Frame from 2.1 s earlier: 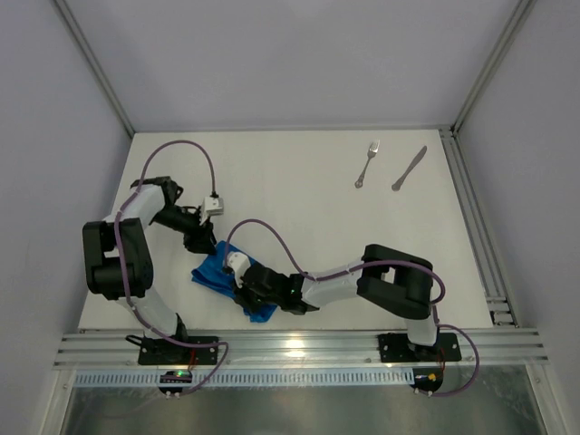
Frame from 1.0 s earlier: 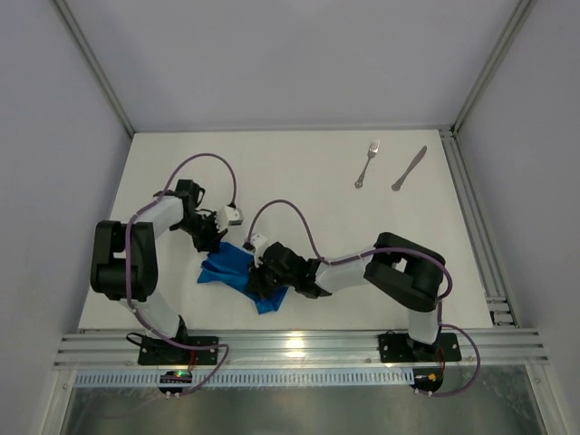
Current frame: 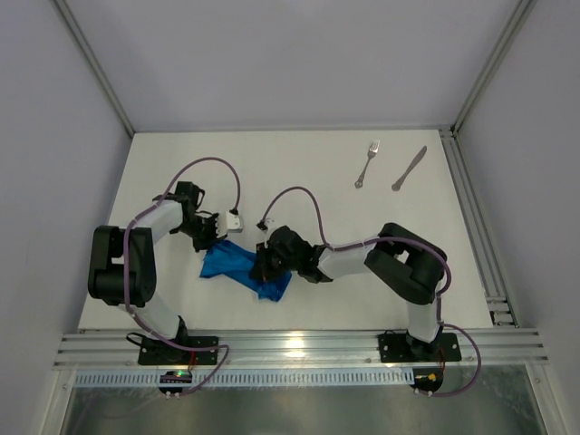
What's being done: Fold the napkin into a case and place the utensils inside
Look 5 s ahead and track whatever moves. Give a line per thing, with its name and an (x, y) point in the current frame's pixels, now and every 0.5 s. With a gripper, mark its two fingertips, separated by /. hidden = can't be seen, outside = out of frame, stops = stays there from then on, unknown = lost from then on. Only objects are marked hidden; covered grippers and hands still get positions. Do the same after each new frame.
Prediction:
blue napkin: (246, 270) (244, 268) (242, 268) (242, 268) (243, 269) (242, 267) (245, 260) (247, 253) (246, 252) (246, 251) (245, 248)
robot's left gripper: (217, 249)/(217, 249) (208, 227)/(210, 235) (203, 239)/(203, 255) (219, 254)/(216, 273) (221, 252)/(221, 253) (222, 248)/(222, 248) (223, 247)/(223, 247) (223, 245)/(223, 245) (223, 245)/(223, 245) (223, 241)/(223, 241) (227, 231)/(227, 231)
robot's right gripper: (251, 275)/(251, 275) (248, 275)/(248, 275) (246, 275)/(246, 275) (244, 275)/(244, 275) (244, 275)/(244, 275) (240, 275)/(244, 274) (241, 272)/(257, 265) (250, 265)/(271, 255) (263, 233)/(265, 232) (262, 246)/(262, 246) (259, 247)/(259, 247)

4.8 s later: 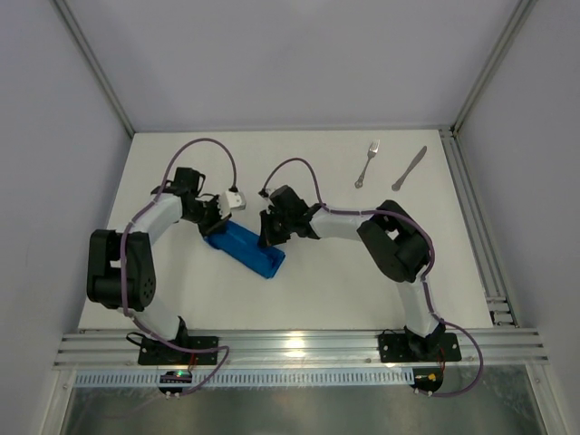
robot's left gripper: (226, 232)/(226, 232) (230, 228)/(230, 228) (237, 221)/(237, 221) (242, 221)/(242, 221) (242, 220)/(242, 220) (242, 218)/(242, 218) (245, 217)/(245, 217) stops
robot's right gripper: (259, 246)/(259, 246) (258, 249)/(258, 249) (258, 249)/(258, 249) (258, 249)/(259, 249) (262, 243)/(270, 241) (260, 230)/(269, 229) (252, 227)/(252, 227) (251, 228)/(251, 228) (256, 230)/(265, 230) (253, 245)/(264, 243) (258, 253)/(258, 253)

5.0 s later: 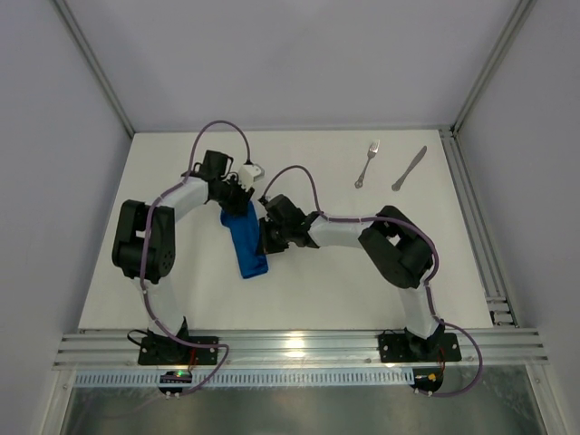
robot's left gripper: (244, 210)/(247, 214) (222, 197)/(227, 205) (226, 213)/(227, 214) (228, 212)/(228, 212) (229, 208)/(229, 208) (233, 207)/(233, 207) (244, 210)/(244, 210) (250, 211)/(250, 211) (252, 211)/(252, 211) (254, 211)/(254, 211) (257, 209)/(257, 209)
robot's right gripper: (258, 253)/(258, 253) (257, 253)/(257, 253) (257, 253)/(257, 253) (252, 252)/(258, 251) (257, 218)/(266, 218) (252, 214)/(256, 214) (252, 215)/(252, 215) (251, 216)/(252, 216) (254, 216)/(258, 216) (252, 212)/(262, 213) (253, 217)/(259, 218)

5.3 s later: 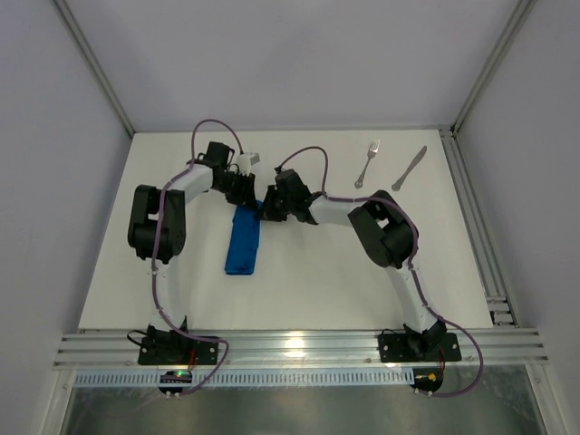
robot's left gripper: (256, 209)/(258, 209) (246, 202)/(251, 205) (235, 250)/(241, 271) (243, 237)/(249, 261) (239, 232)/(249, 256) (240, 242)/(248, 265) (241, 243)/(243, 250) (243, 242)/(250, 262) (247, 246)/(247, 247) (243, 246)/(243, 246) (241, 241)/(241, 241)
robot's right gripper: (256, 218)/(256, 218) (257, 217)/(257, 217) (256, 217)/(257, 217) (256, 218)/(257, 218) (256, 217)/(257, 218) (256, 218)/(257, 218) (257, 217)/(257, 217) (257, 217)/(257, 218) (257, 217)/(257, 217) (255, 217)/(262, 219) (263, 237)/(269, 238)

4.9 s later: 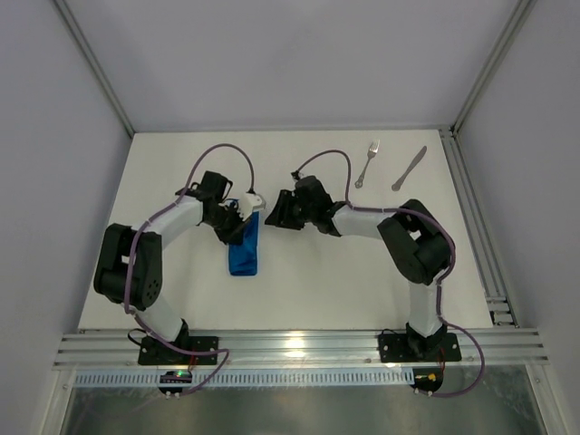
robot's left gripper: (242, 243)/(242, 243) (241, 242)/(241, 242) (241, 243)/(241, 243) (241, 239)/(245, 246) (227, 240)/(237, 254) (230, 242)/(239, 254) (233, 247)/(234, 247) (230, 242)/(231, 243) (230, 245)/(230, 247) stops
robot's right gripper: (266, 223)/(275, 225) (245, 255)/(252, 255) (242, 251)/(250, 252) (243, 250)/(243, 250) (239, 244)/(239, 244) (236, 238)/(236, 238) (238, 238)/(243, 238) (244, 241)/(251, 241) (243, 243)/(251, 226) (244, 249)/(254, 239) (238, 241)/(246, 241)

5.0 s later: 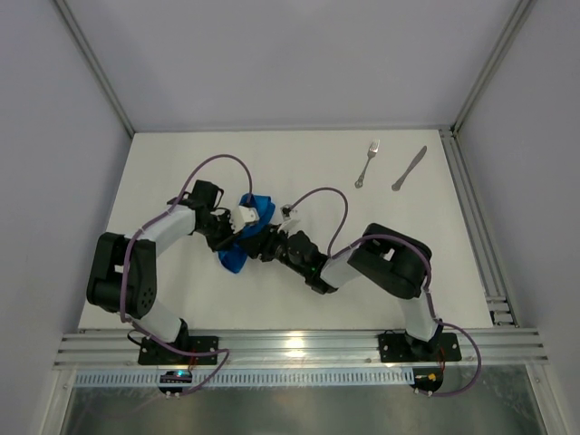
robot's left gripper: (230, 246)/(231, 249) (230, 246)/(231, 249) (234, 239)/(237, 252) (233, 246)/(236, 260) (235, 243)/(239, 260) (231, 234)/(236, 253) (233, 235)/(240, 253) (238, 245)/(238, 245) (235, 242)/(235, 242) (235, 241)/(236, 241) (235, 240)/(238, 246)
robot's right gripper: (238, 241)/(246, 240) (241, 243)/(243, 244) (245, 241)/(245, 241) (245, 241)/(245, 241) (245, 242)/(245, 242) (246, 241)/(246, 241) (246, 241)/(246, 241) (246, 240)/(246, 240) (252, 239)/(253, 240) (241, 243)/(241, 243) (242, 242)/(242, 242)

